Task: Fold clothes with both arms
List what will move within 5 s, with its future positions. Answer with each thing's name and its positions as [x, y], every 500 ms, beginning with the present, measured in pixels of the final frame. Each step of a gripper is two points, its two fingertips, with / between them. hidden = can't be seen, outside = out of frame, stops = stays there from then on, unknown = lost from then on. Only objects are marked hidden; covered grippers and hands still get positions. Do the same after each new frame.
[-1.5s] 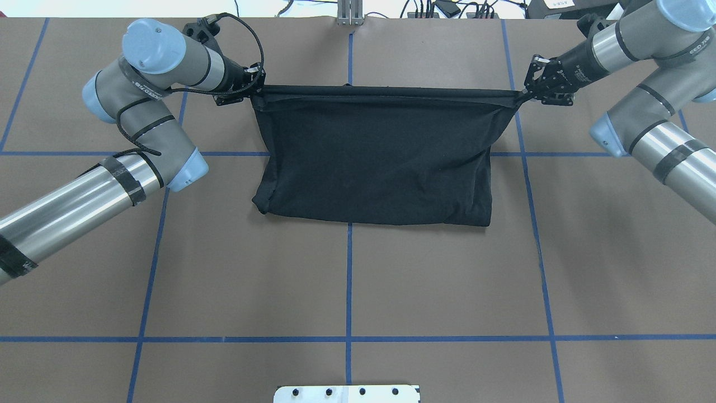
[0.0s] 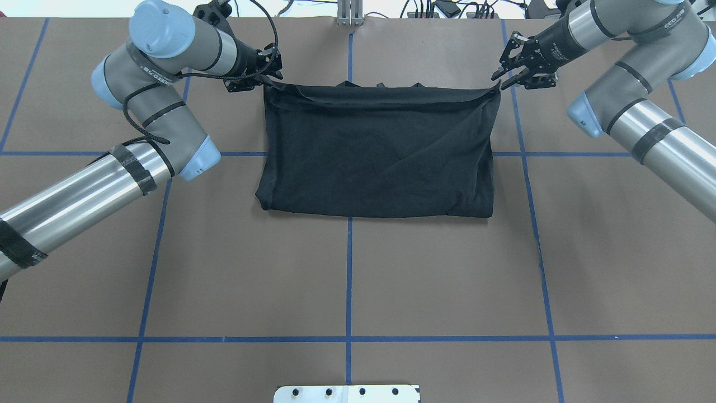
black shirt: [379, 150] [379, 150] [379, 150] [379, 150] [379, 150] [379, 150] [379, 150] [381, 153] [394, 180] [395, 218] [389, 252]
robot's left gripper: [272, 81]/[278, 77] [249, 72]/[279, 50] [243, 67]/[273, 43] stops
robot's right gripper: [495, 81]/[499, 85] [486, 66]/[511, 92] [469, 116]/[499, 143] [453, 170]/[485, 194] [465, 183]/[497, 206] [463, 193]/[495, 215] [466, 190]/[496, 211] [478, 208]/[481, 210] [486, 248]/[488, 249] [458, 308]/[460, 309] [407, 361]/[410, 362]

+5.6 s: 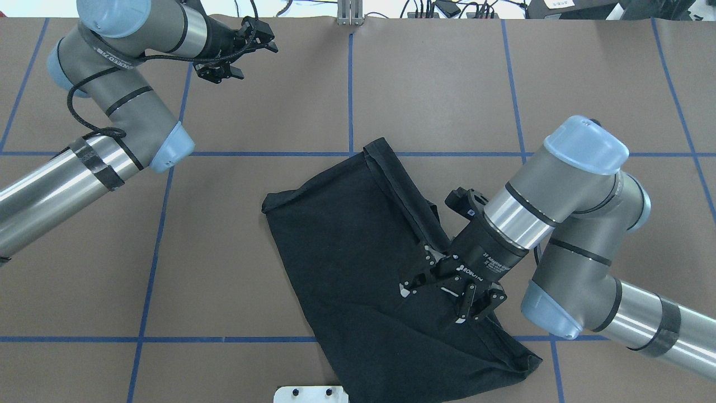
black shirt: [381, 287] [381, 287] [381, 287] [381, 287] [381, 287] [381, 287] [381, 281] [369, 249] [354, 216] [350, 204] [348, 197]
robot's left gripper: [243, 75]/[274, 51] [237, 129]/[269, 109] [243, 186]/[275, 170] [253, 206]/[283, 193] [262, 208]/[281, 200] [270, 207]/[279, 203] [272, 194]/[274, 193] [278, 133]/[280, 132] [287, 98]/[288, 97] [301, 79]/[302, 78] [300, 75]/[302, 74]
robot's right gripper: [398, 307]/[435, 326] [426, 214]/[467, 245] [440, 171]/[478, 204] [443, 164]/[479, 197] [444, 163]/[481, 196] [445, 163]/[482, 196] [447, 161]/[484, 194] [453, 151]/[489, 185] [456, 146]/[491, 180] [461, 141]/[496, 176] [462, 137]/[496, 172]

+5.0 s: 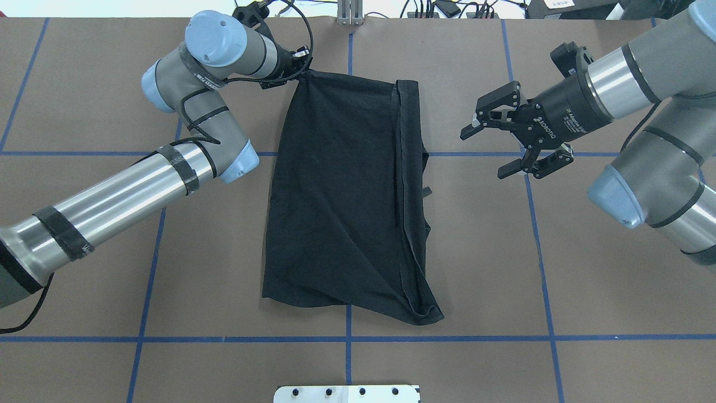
robot's left gripper: [300, 75]/[302, 74] [292, 65]/[308, 57] [262, 51]/[296, 32] [231, 55]/[264, 38] [219, 66]/[252, 49] [215, 72]/[247, 55] stops
robot's right gripper: [462, 137]/[496, 172] [457, 142]/[492, 175] [431, 164]/[467, 190] [405, 195]/[445, 212] [389, 222]/[427, 230] [398, 222]/[420, 223] [393, 216]/[410, 216] [403, 211]/[413, 210] [408, 212]/[408, 212] [402, 210]/[406, 210] [396, 210]/[412, 210]

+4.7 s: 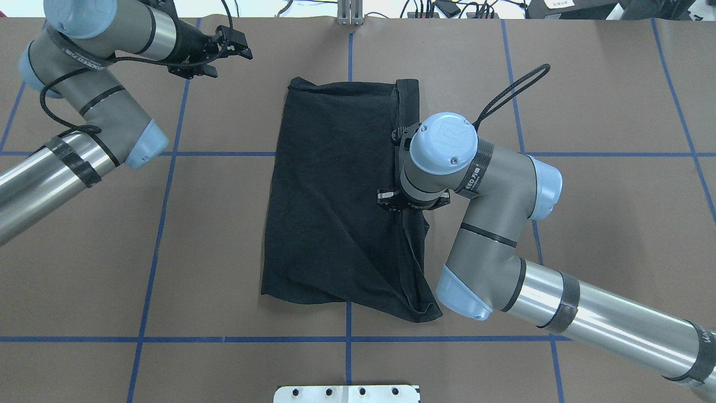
black shirt: [347, 198] [347, 198] [347, 198] [347, 198] [347, 198] [348, 198] [371, 204] [384, 207] stops
robot's right gripper: [398, 211]/[412, 211] [391, 208]/[407, 208] [394, 206]/[406, 206] [396, 205]/[411, 205] [403, 204]/[407, 203] [411, 198]/[411, 198] [455, 205]/[455, 205] [458, 212]/[475, 210] [430, 225]/[473, 226] [424, 262]/[468, 263] [433, 276]/[477, 275]

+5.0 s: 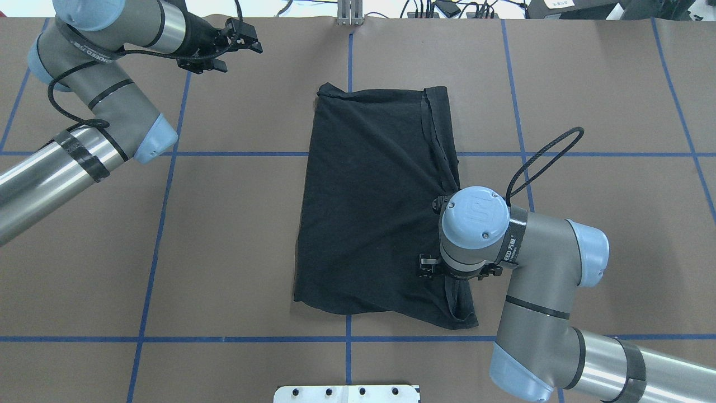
robot's left gripper: [226, 67]/[259, 50] [229, 67]/[261, 49] [231, 67]/[263, 49] [235, 67]/[267, 49] [239, 65]/[271, 47] [244, 54]/[277, 35] [252, 42]/[286, 22] [255, 38]/[289, 18] [257, 36]/[292, 16] [262, 32]/[298, 11] [266, 29]/[302, 7]
robot's right gripper: [433, 276]/[477, 275] [449, 278]/[492, 276] [469, 274]/[512, 270] [487, 267]/[530, 261] [481, 251]/[526, 244] [436, 222]/[479, 214] [436, 200]/[477, 190] [442, 201]/[482, 191] [456, 192]/[495, 180] [499, 182]/[538, 168] [490, 162]/[529, 148]

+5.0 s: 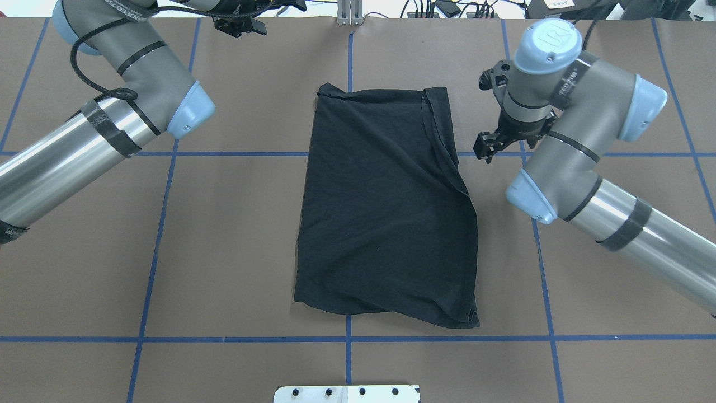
robot's left gripper: [266, 29]/[302, 7] [265, 28]/[301, 7] [262, 24]/[298, 2] [260, 21]/outside [263, 18]/outside [267, 15]/outside stops
robot's right gripper: [490, 162]/[529, 148] [446, 145]/[484, 130] [436, 140]/[471, 126] [429, 144]/[464, 130] [431, 149]/[466, 134] [455, 144]/[490, 130] [500, 135]/[535, 121] [481, 125]/[517, 110] [442, 120]/[476, 103] [450, 125]/[484, 109] [487, 116]/[519, 98]

